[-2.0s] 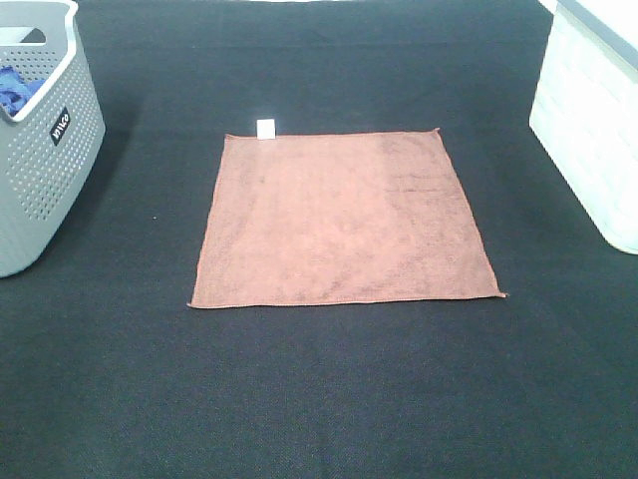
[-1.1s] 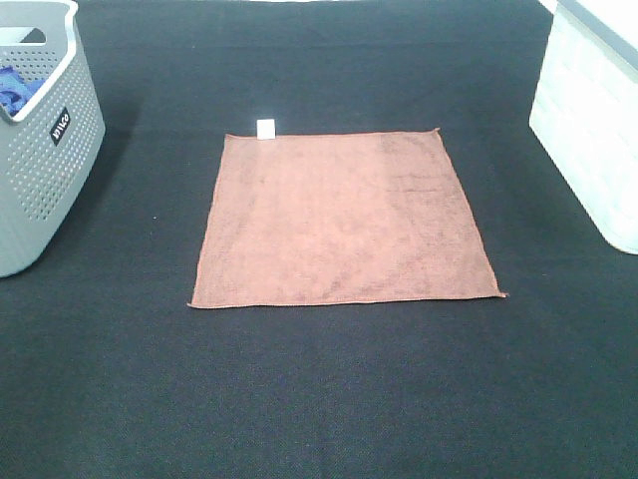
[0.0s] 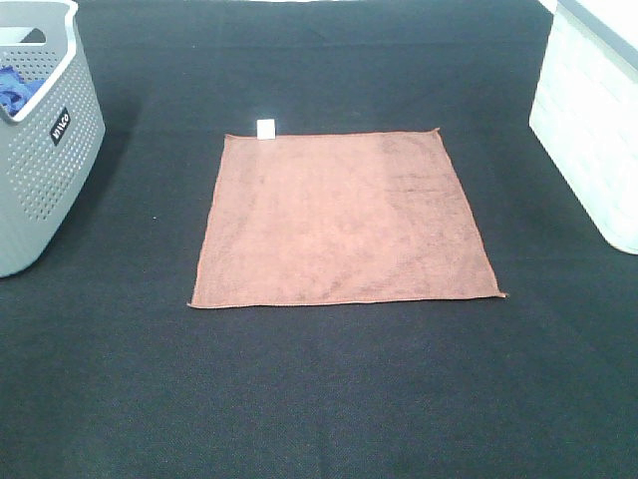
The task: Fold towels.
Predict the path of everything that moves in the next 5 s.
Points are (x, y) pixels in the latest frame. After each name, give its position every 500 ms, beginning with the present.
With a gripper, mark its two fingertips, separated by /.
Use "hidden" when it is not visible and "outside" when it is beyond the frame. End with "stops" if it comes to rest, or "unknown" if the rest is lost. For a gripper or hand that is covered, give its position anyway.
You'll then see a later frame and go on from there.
left gripper: outside outside outside outside outside outside outside (141, 234)/(140, 214) (191, 249)/(195, 229) (179, 276)/(216, 256) (214, 273)/(247, 252)
right gripper: outside outside outside outside outside outside outside (538, 158)/(546, 175) (483, 204)/(533, 222) (463, 239)/(511, 255) (447, 245)/(491, 255)

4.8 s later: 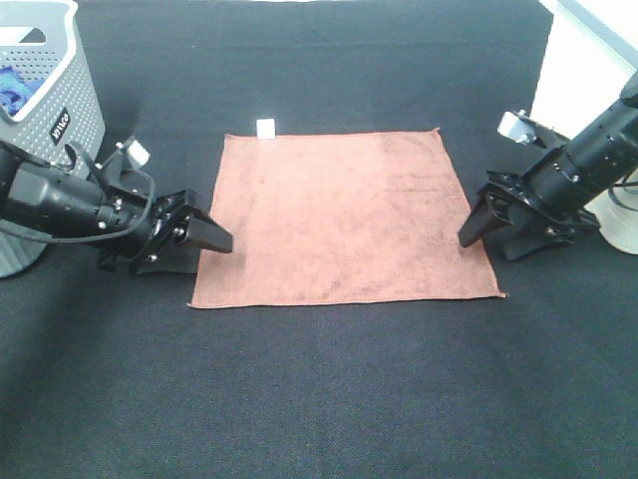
salmon-orange towel: (341, 220) (345, 220) (344, 222) (332, 261) (330, 249) (330, 225) (330, 201) (330, 202) (330, 203) (330, 203) (294, 190)
left gripper: (197, 270)/(232, 249) (236, 276)/(265, 259) (242, 287)/(247, 280) (193, 323)/(200, 314) (194, 285)/(201, 277) (208, 228)/(215, 221) (221, 172)/(229, 166) (196, 198)/(228, 185) (184, 217)/(231, 201) (210, 216)/(233, 209) (184, 176)/(191, 170)
right gripper: (461, 243)/(507, 257) (429, 247)/(467, 253) (440, 262)/(446, 267) (460, 308)/(466, 315) (453, 276)/(458, 283) (438, 225)/(443, 231) (423, 174)/(429, 179) (417, 175)/(452, 188) (414, 176)/(470, 195) (414, 176)/(470, 195) (417, 180)/(473, 198)

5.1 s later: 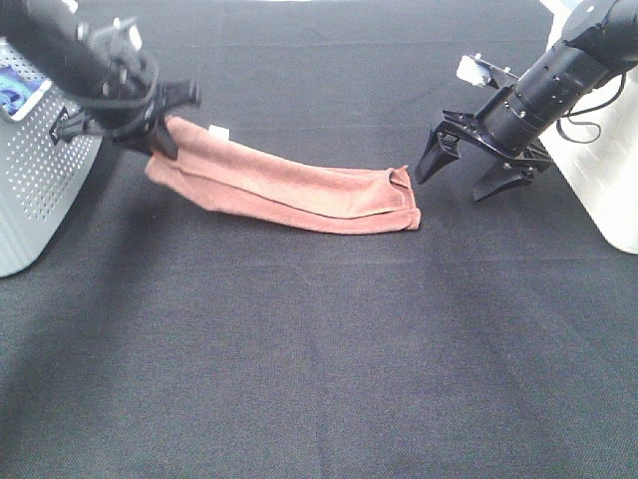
salmon-orange towel: (279, 186) (321, 187) (344, 195) (348, 196) stops
left gripper: (169, 160)/(177, 154) (275, 128)/(282, 122) (359, 164)/(378, 151) (351, 145)/(395, 112) (279, 79)/(318, 54) (266, 79)/(307, 58) (231, 58)/(276, 45) (193, 35)/(244, 29) outside outside outside
right gripper: (419, 182)/(475, 200) (420, 183)/(475, 201) (419, 183)/(474, 203) (395, 166)/(448, 190) (328, 116)/(376, 147) (315, 143)/(356, 182) (361, 124)/(408, 160) (410, 100)/(464, 133) (471, 64)/(545, 81) (557, 64)/(632, 73) outside

